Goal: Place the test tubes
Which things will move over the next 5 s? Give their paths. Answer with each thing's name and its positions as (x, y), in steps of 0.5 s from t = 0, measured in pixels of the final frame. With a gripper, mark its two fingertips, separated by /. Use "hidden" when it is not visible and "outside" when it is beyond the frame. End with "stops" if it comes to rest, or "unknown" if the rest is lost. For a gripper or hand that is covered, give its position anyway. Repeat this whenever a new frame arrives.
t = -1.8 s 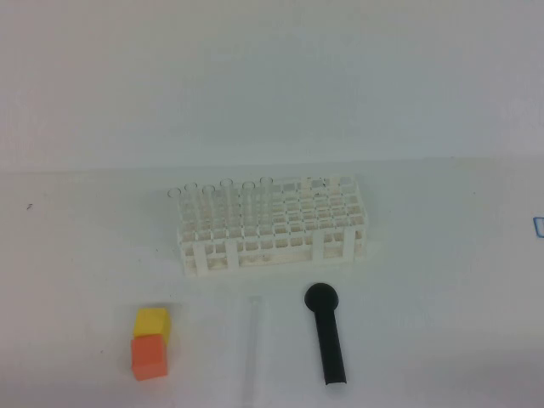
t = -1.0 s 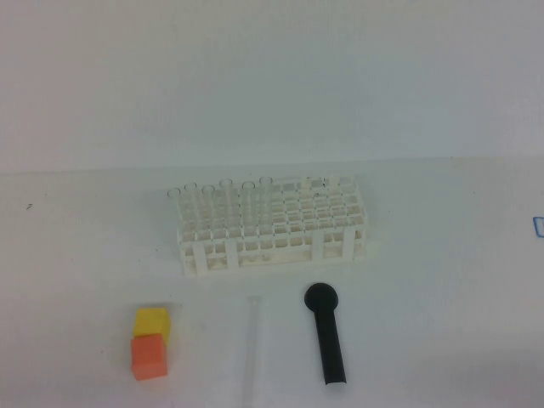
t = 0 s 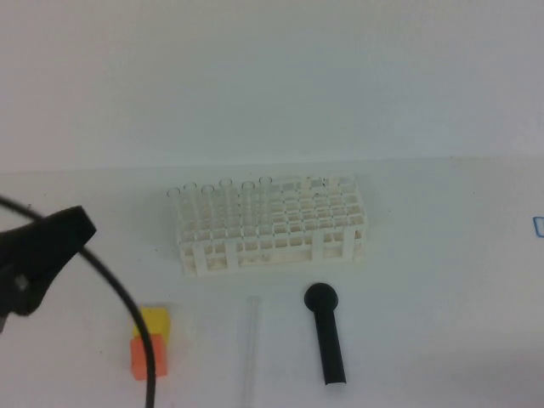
left gripper: (82, 212)/(92, 227) (71, 171)/(80, 186) (63, 131)/(72, 147) (19, 135)/(30, 148) (33, 139)/(43, 152) (87, 190)/(102, 200) (146, 253)/(168, 260) (206, 316)/(233, 320) (218, 349)/(250, 351) (218, 374)/(255, 376) (222, 395)/(258, 396)

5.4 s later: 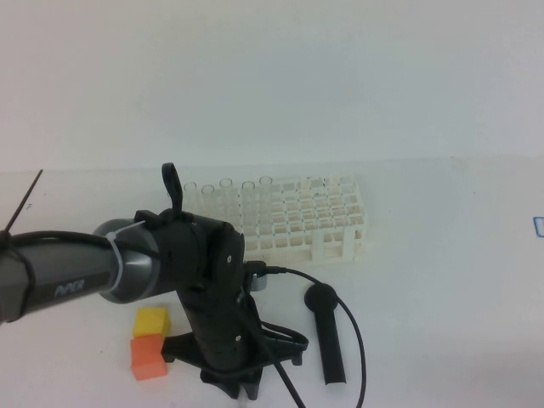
clear glass test tube: (251, 354) (264, 309) (289, 197) (347, 172) (387, 189) (377, 206) (351, 230) (330, 249) stops
left gripper: (235, 397)/(252, 398) (249, 360)/(266, 362) (271, 244)/(289, 253) (328, 217)/(346, 230) (367, 232)/(384, 248) (361, 248)/(376, 267) (344, 272)/(354, 294) (330, 291)/(337, 315) (330, 290)/(337, 314) stops
right gripper: outside outside outside outside outside outside outside (509, 379)/(516, 355) (434, 325)/(442, 292) (360, 271)/(368, 229) (296, 225)/(304, 181)

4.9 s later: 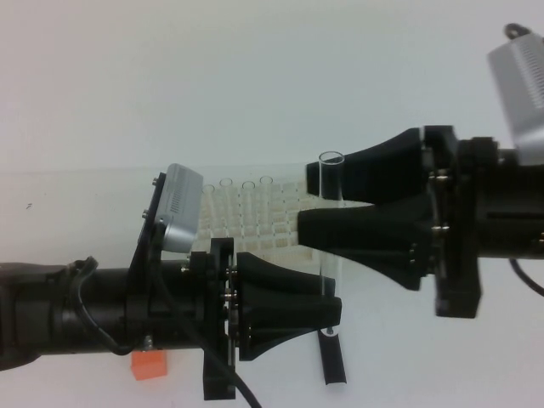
clear glass test tube: (330, 244) (327, 250) (418, 176) (499, 186) (539, 206) (541, 199) (542, 179) (541, 179) (539, 179) (517, 190) (495, 201)
left gripper: (332, 287)/(338, 311) (329, 284)/(342, 317) (332, 290)/(338, 307) (332, 292)/(336, 302) (328, 285)/(332, 294) (328, 285)/(332, 294) (328, 285)/(332, 294) outside outside outside outside
right gripper: (300, 228)/(309, 178) (280, 216)/(285, 191) (365, 146)/(375, 114) (445, 159)/(455, 118) (498, 159)/(513, 115) (506, 138)/(522, 95) (525, 90)/(539, 59) (518, 96)/(536, 59) (511, 102)/(533, 58) (473, 138)/(491, 98) (437, 173)/(449, 138)

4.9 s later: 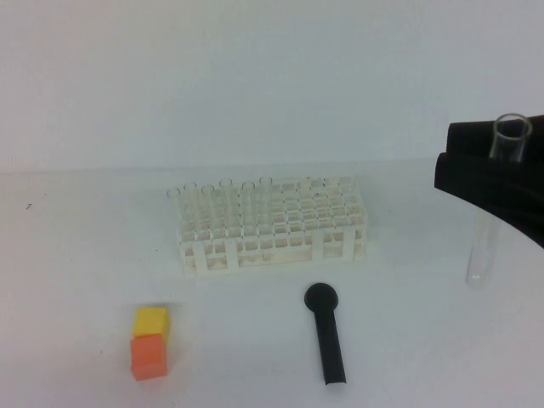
clear glass test tube: (495, 201) (494, 202) (498, 191) (508, 176) (382, 160) (297, 168) (283, 187) (282, 193) (281, 200) (281, 215) (281, 218)
right gripper: (438, 172)/(450, 138) (436, 177)/(448, 141) (446, 169)/(459, 136) (478, 138)/(498, 120) (360, 115)/(379, 103) (275, 127)/(290, 118) (262, 147)/(275, 139) (262, 153)/(275, 145) (263, 160)/(275, 152) (261, 148)/(286, 135) (293, 115)/(317, 101)

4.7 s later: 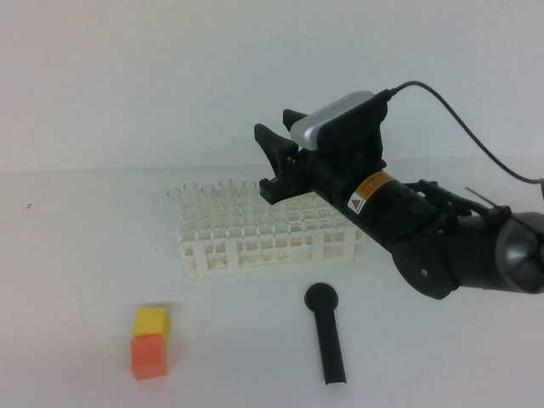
right gripper: (258, 131)/(286, 116) (324, 101)/(344, 87) (391, 70)/(402, 58) (441, 34)/(450, 21) outside outside outside outside outside outside outside

